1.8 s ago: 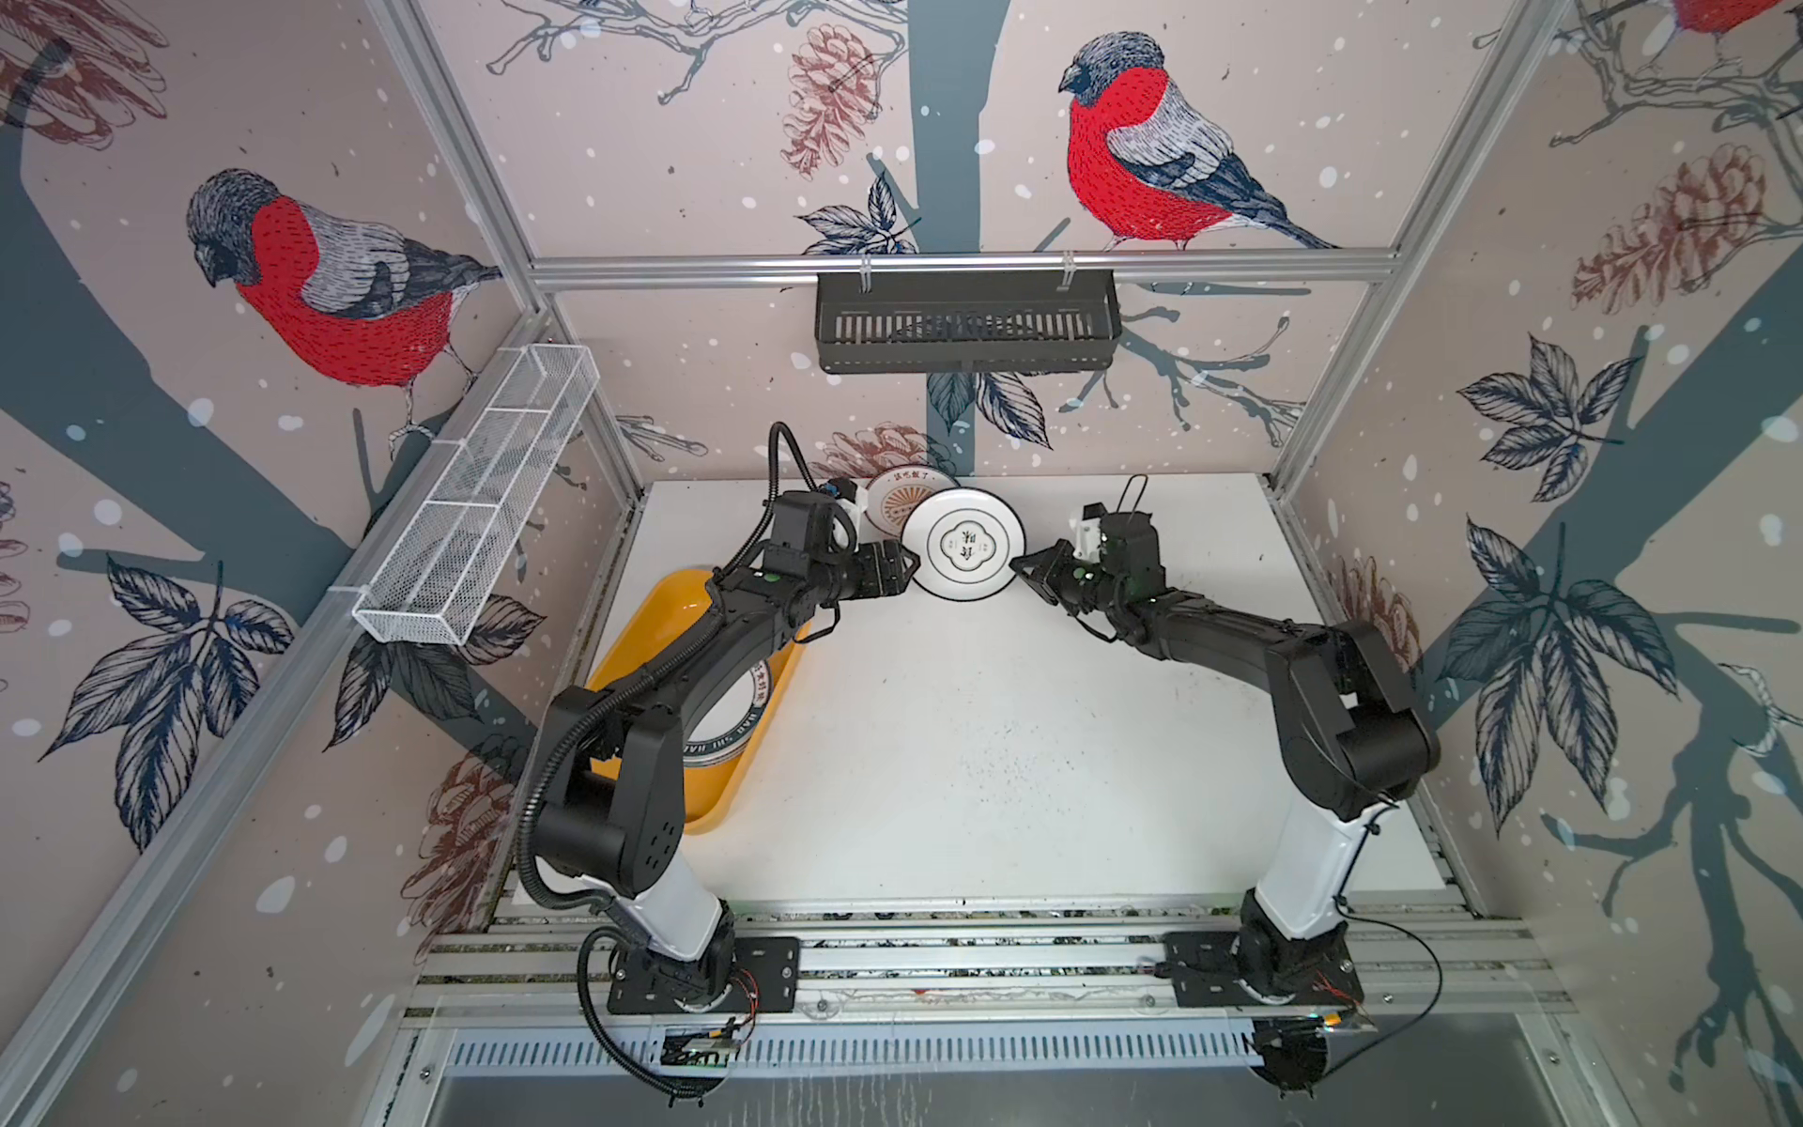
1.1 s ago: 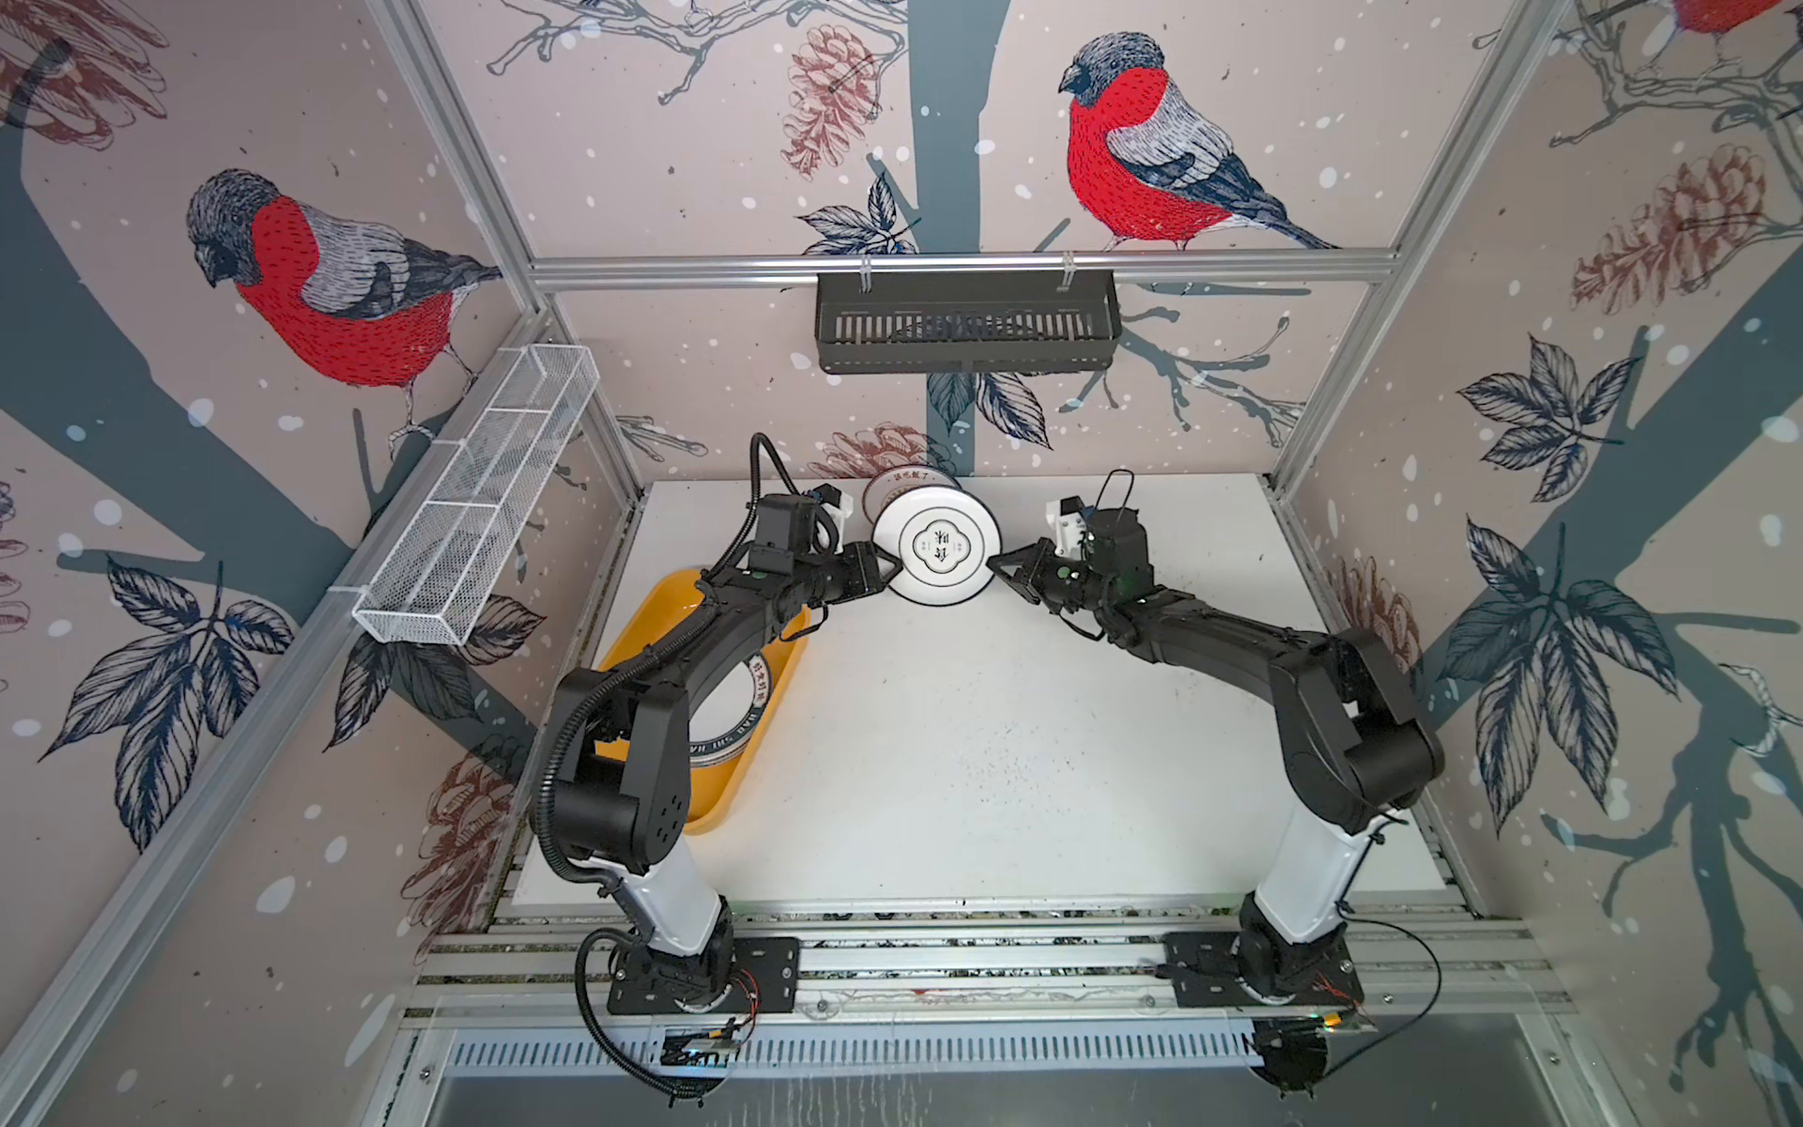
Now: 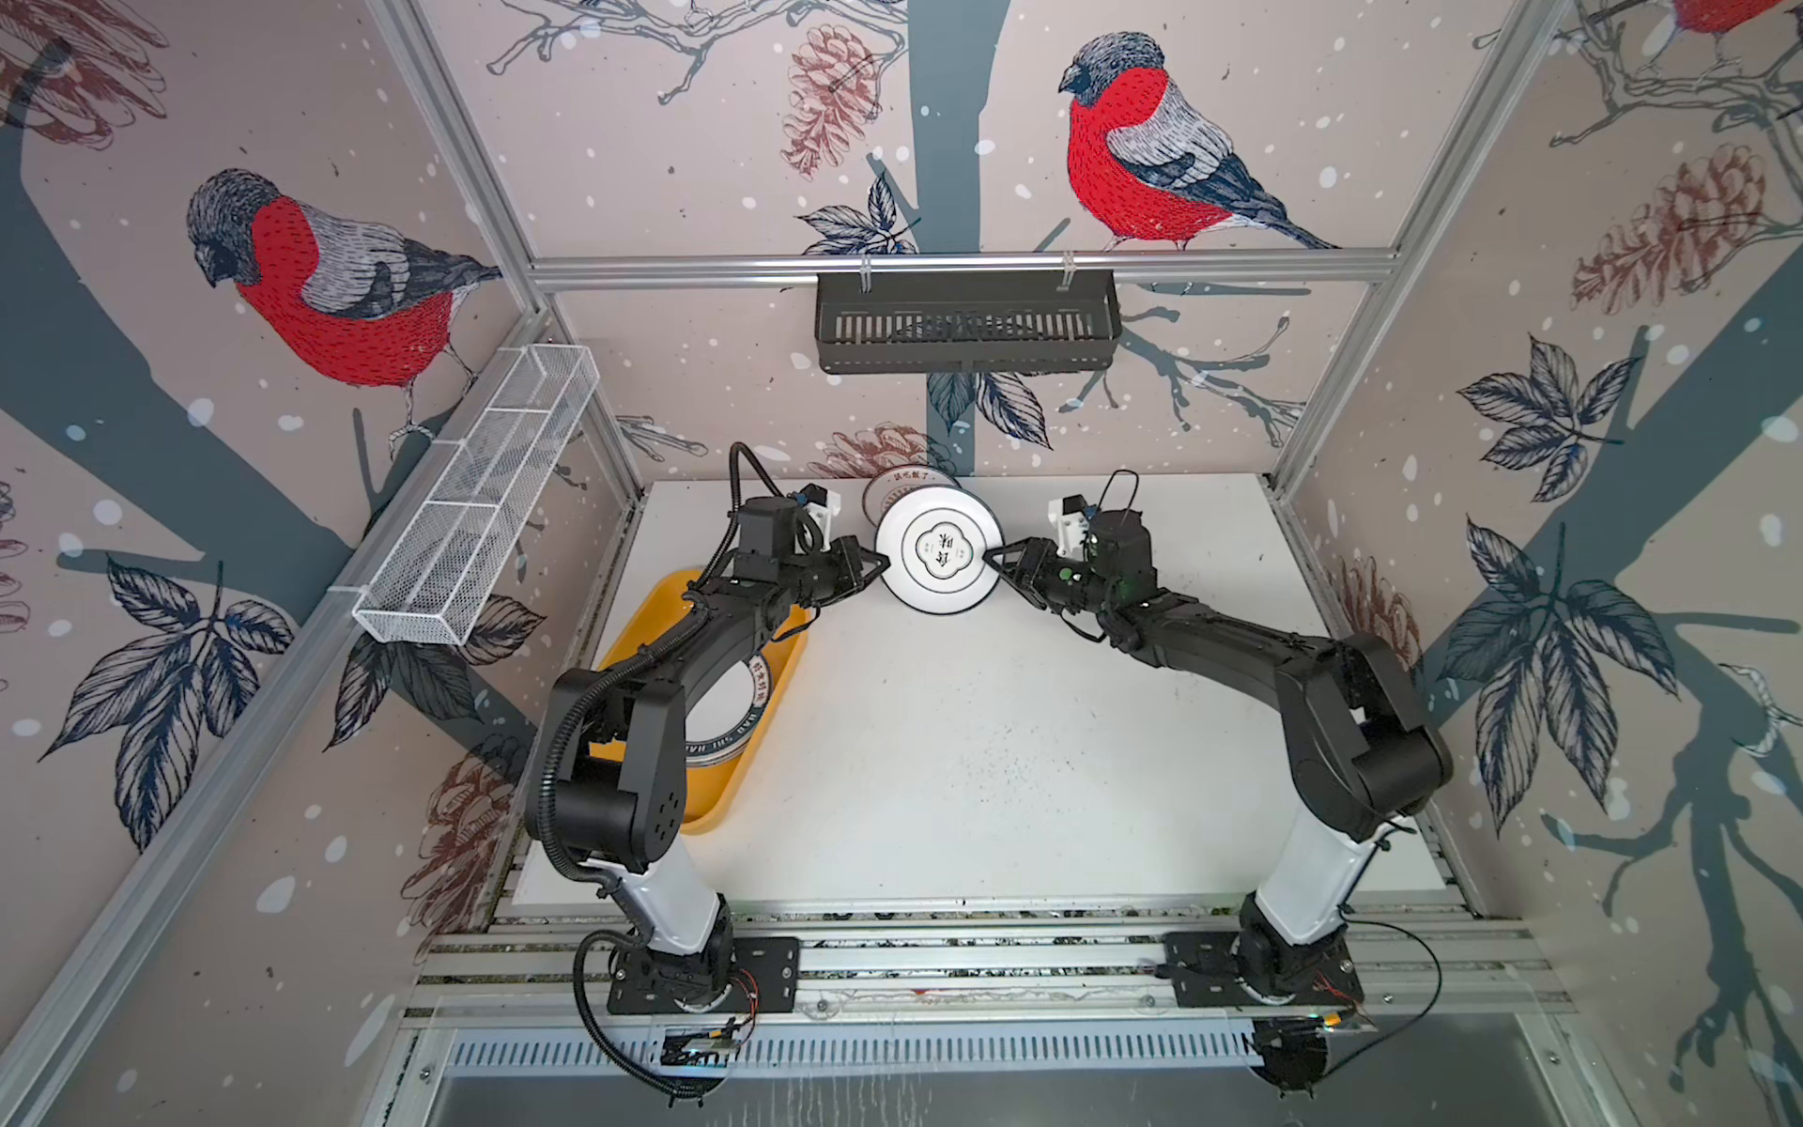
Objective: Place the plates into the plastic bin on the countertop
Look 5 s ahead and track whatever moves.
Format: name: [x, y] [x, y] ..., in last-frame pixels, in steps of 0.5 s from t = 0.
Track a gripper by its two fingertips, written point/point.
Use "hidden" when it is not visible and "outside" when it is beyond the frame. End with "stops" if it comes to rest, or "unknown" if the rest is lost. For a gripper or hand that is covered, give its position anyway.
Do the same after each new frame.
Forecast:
white plate with black rings: [938, 549] [933, 547] [923, 540] [909, 536] [875, 540] [829, 559] [788, 602] [749, 628] [716, 645] [704, 673] [704, 680]
robot's left gripper: [886, 562]/[888, 561] [879, 560]/[881, 559] [870, 555]/[872, 554] [861, 549]/[863, 547] [823, 566]/[825, 564] [778, 589]/[780, 587] [739, 639]/[741, 636] [706, 672]/[708, 669] [677, 693]/[679, 690] [671, 719]/[672, 715] [670, 726]/[671, 722]
robot's right gripper: [984, 554]/[997, 568] [984, 537]/[1016, 565] [1029, 524]/[1063, 551] [1072, 530]/[1109, 559] [1083, 531]/[1121, 562] [1080, 532]/[1117, 562] [1075, 513]/[1112, 544] stops

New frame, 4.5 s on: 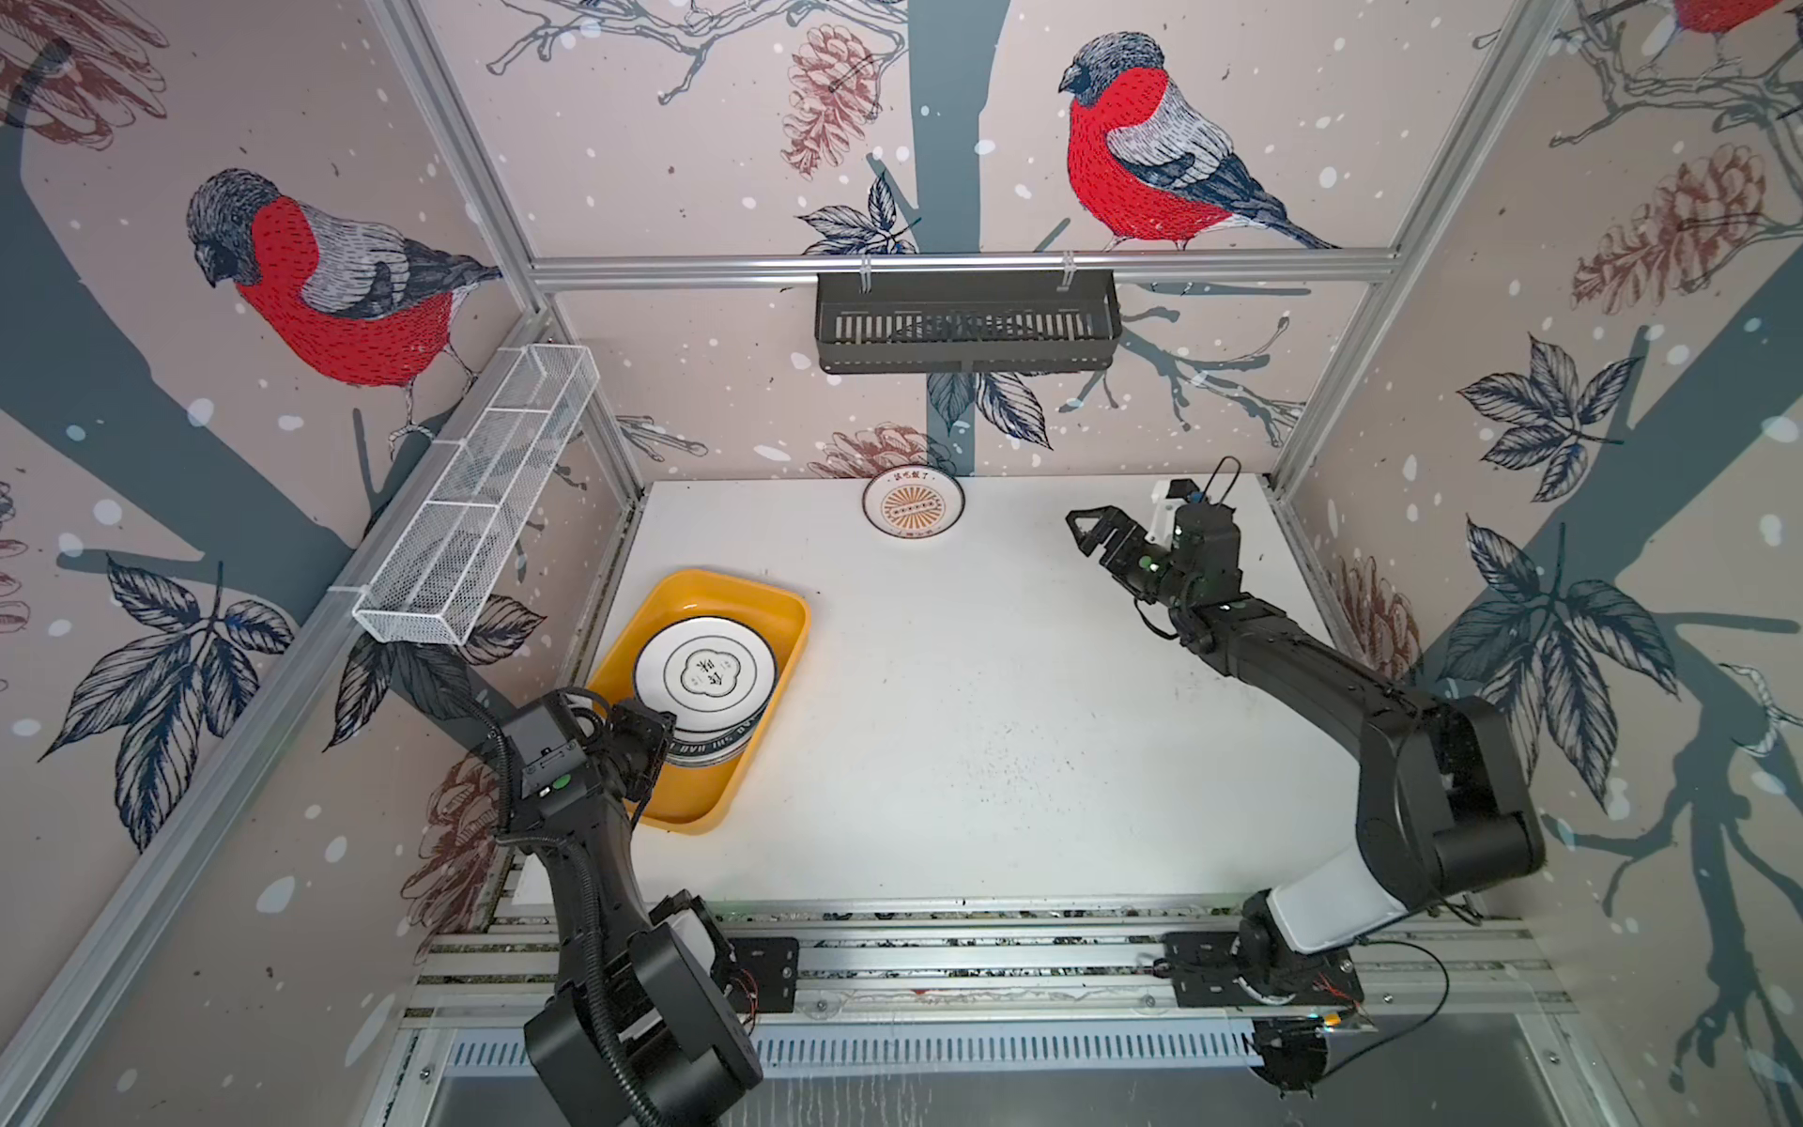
robot's left gripper: [671, 719]/[672, 715] [670, 726]/[671, 722] [667, 741]/[675, 719] [650, 751]/[672, 691] [618, 726]/[655, 667] [651, 649]/[704, 614] [746, 588]/[798, 581] [825, 533]/[877, 541] [839, 554]/[889, 562] stops
robot's right gripper: [1070, 516]/[1107, 548] [1071, 516]/[1107, 549] [1067, 519]/[1103, 552] [1056, 522]/[1093, 553] [1022, 518]/[1059, 549] [989, 514]/[1019, 547] [972, 517]/[999, 553] [958, 512]/[985, 548] [948, 495]/[967, 532] [930, 492]/[945, 527] [935, 502]/[945, 532]

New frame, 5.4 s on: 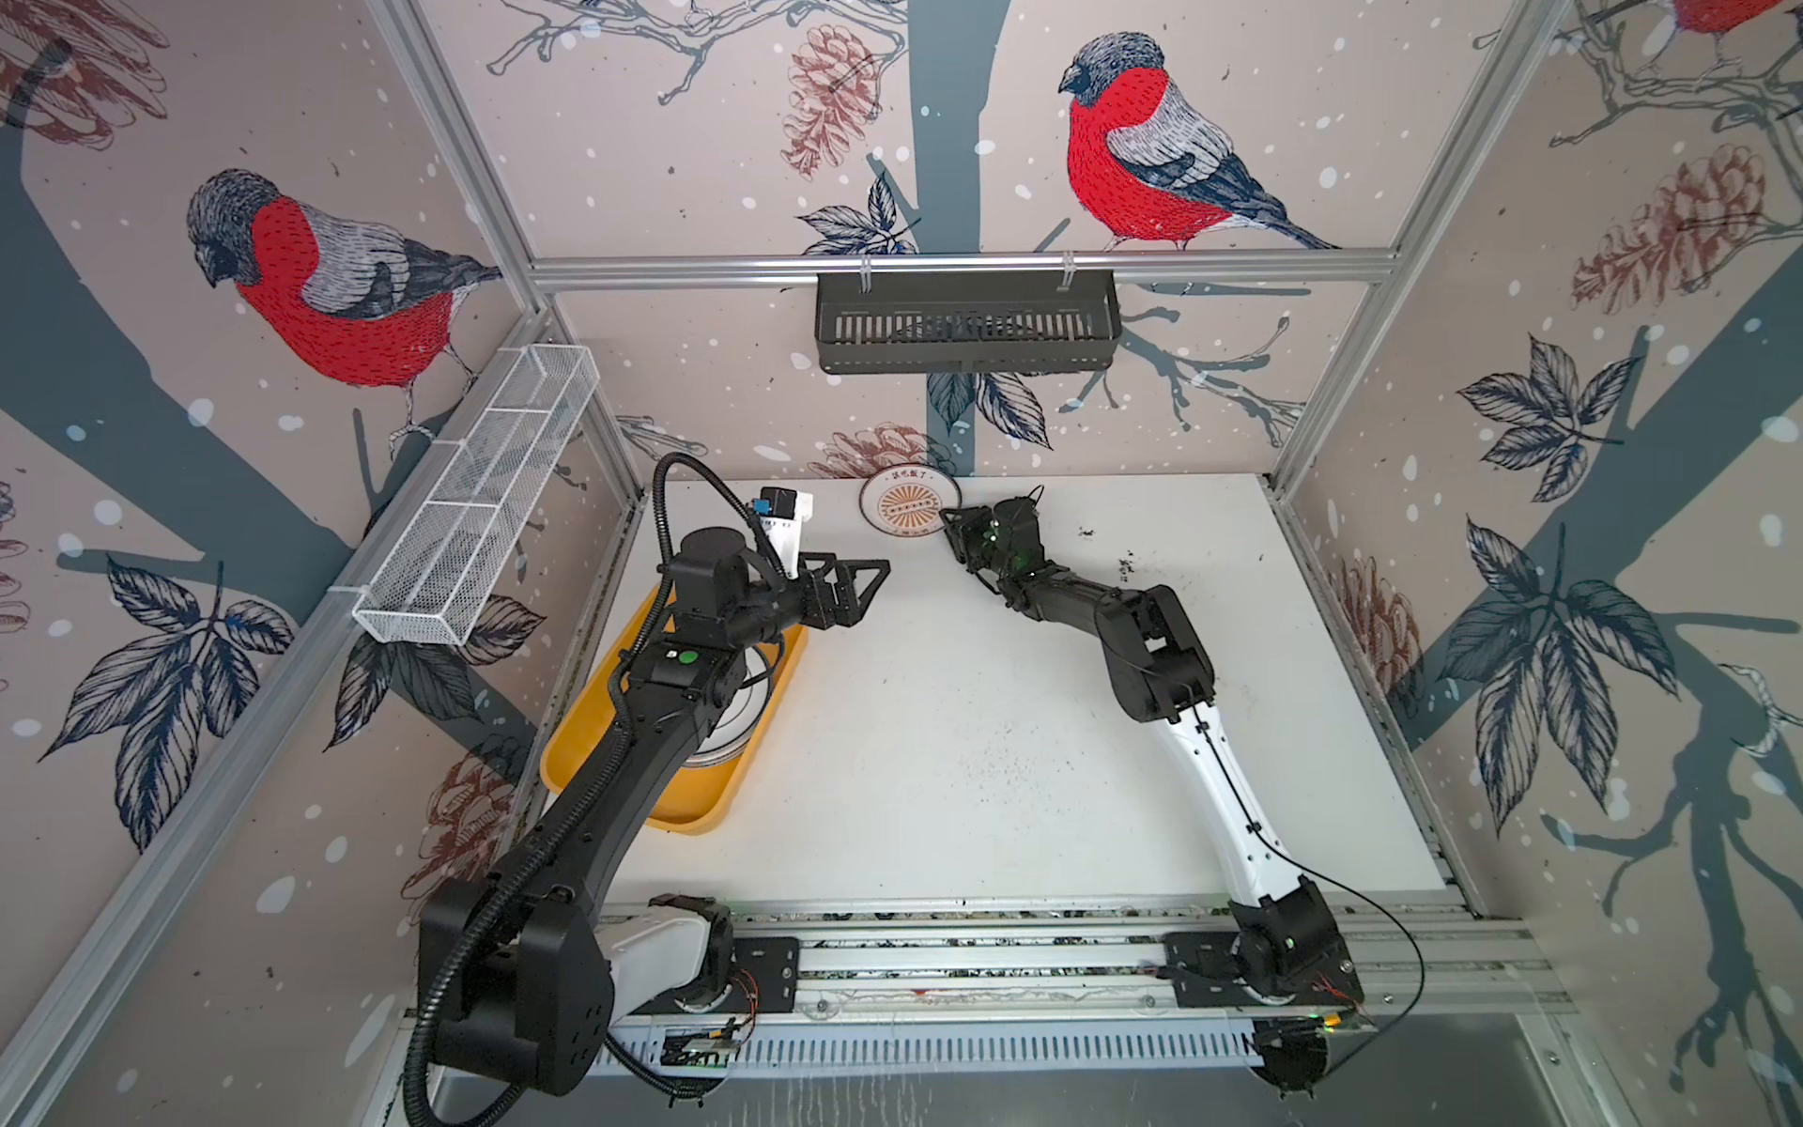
plate with orange sunburst: [910, 502] [907, 496] [920, 504] [939, 537] [941, 555] [923, 556] [907, 562] [899, 563] [897, 562] [867, 572] [797, 603]
robot's left gripper: [837, 558]/[887, 566] [834, 557]/[885, 564] [832, 561]/[883, 565] [813, 571]/[861, 560] [819, 585]/[863, 570] [829, 594]/[866, 577] [835, 591]/[859, 578] [844, 584]/[849, 581] [843, 576]/[845, 575] [825, 595]/[827, 594] [739, 633]/[741, 630]
robot's right gripper: [938, 516]/[942, 531] [941, 526]/[942, 529] [953, 534]/[953, 537] [977, 567]/[978, 570] [993, 576]/[995, 578] [982, 567]/[984, 569] [964, 570]/[966, 571] [960, 571]/[961, 572] [952, 565]/[961, 574] [952, 543]/[972, 562] [960, 539]/[983, 559]

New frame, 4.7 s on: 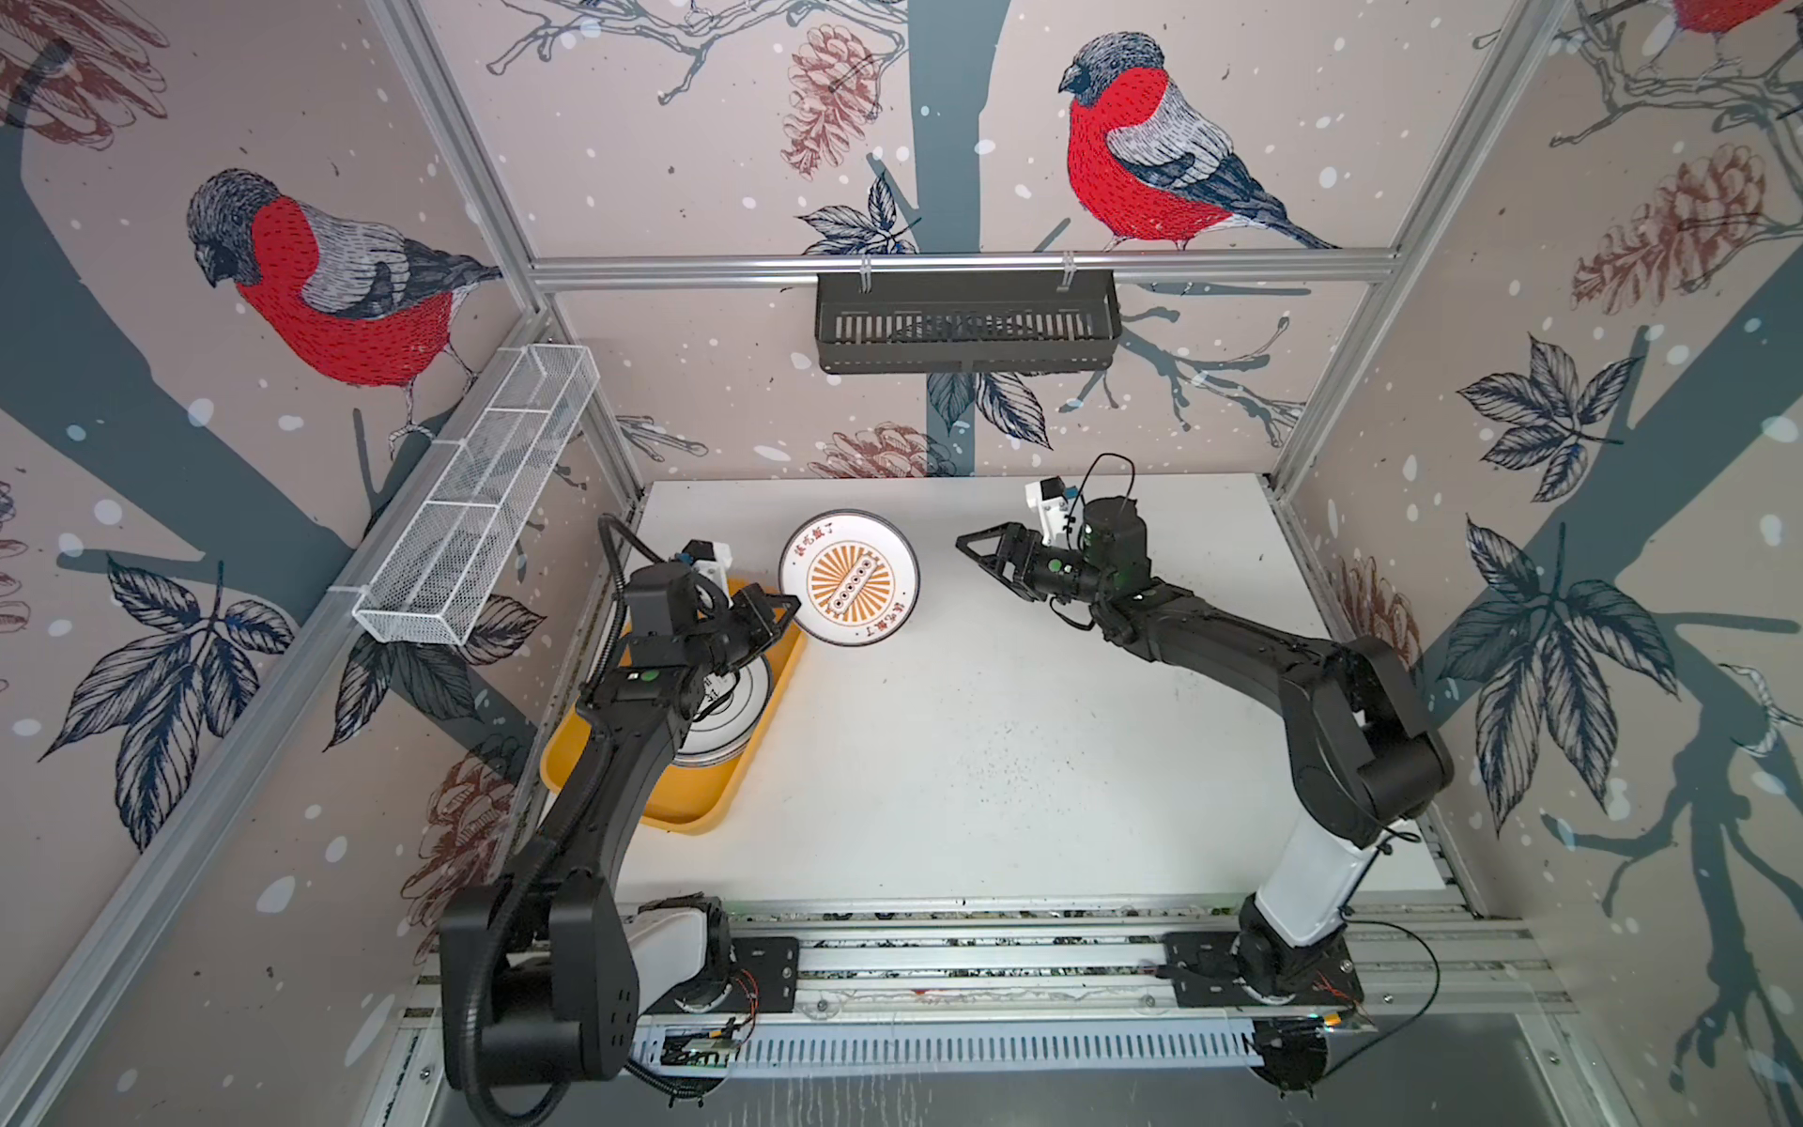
plate with orange sunburst: [848, 578] [763, 620] [717, 651] [709, 667] [702, 680] stops
robot's left gripper: [794, 603]/[796, 601] [712, 657]/[714, 654] [676, 696]/[677, 693] [671, 717]/[672, 714] [665, 728]/[666, 724] [656, 742]/[664, 721] [633, 751]/[660, 687] [606, 722]/[640, 659] [711, 640]/[763, 607] [735, 592]/[806, 584] [672, 630]/[744, 613]
robot's right gripper: [958, 542]/[979, 560] [962, 543]/[985, 563] [968, 543]/[991, 564] [968, 542]/[991, 564] [970, 540]/[993, 563] [970, 540]/[993, 563] [975, 537]/[998, 561] [1042, 512]/[1089, 530] [1173, 531]/[1236, 558] [1237, 590]/[1308, 625] [1218, 608]/[1290, 633]

